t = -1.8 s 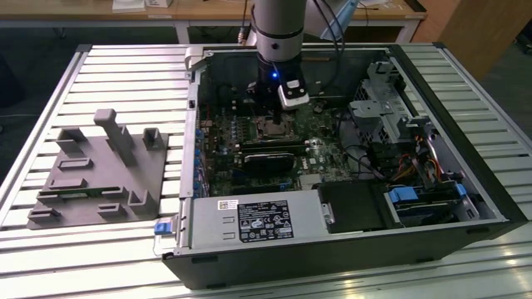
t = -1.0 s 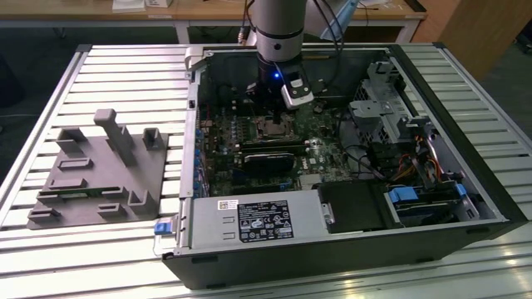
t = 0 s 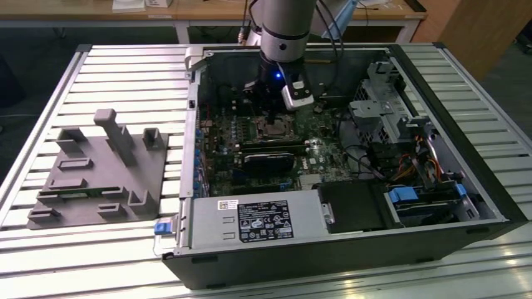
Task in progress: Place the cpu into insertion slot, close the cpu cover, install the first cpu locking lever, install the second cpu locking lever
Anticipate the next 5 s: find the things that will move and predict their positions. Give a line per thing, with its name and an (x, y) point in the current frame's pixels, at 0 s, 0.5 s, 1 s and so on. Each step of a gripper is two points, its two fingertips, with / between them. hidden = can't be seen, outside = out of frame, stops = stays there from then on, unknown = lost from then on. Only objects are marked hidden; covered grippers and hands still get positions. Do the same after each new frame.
gripper: (271, 125)/(271, 125) (271, 126)/(270, 125) (271, 126)/(270, 126) (271, 127)/(270, 127) (270, 129)/(270, 129) (270, 129)/(269, 129) (267, 129)/(267, 129) (265, 130)/(265, 130) stops

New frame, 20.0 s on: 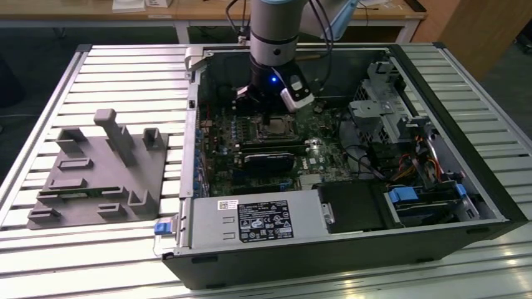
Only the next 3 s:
gripper: (266, 126)/(266, 126) (268, 126)/(268, 126) (269, 126)/(269, 126) (272, 126)/(272, 126) (275, 126)/(275, 126) (275, 124)/(275, 124) (276, 121)/(275, 121)

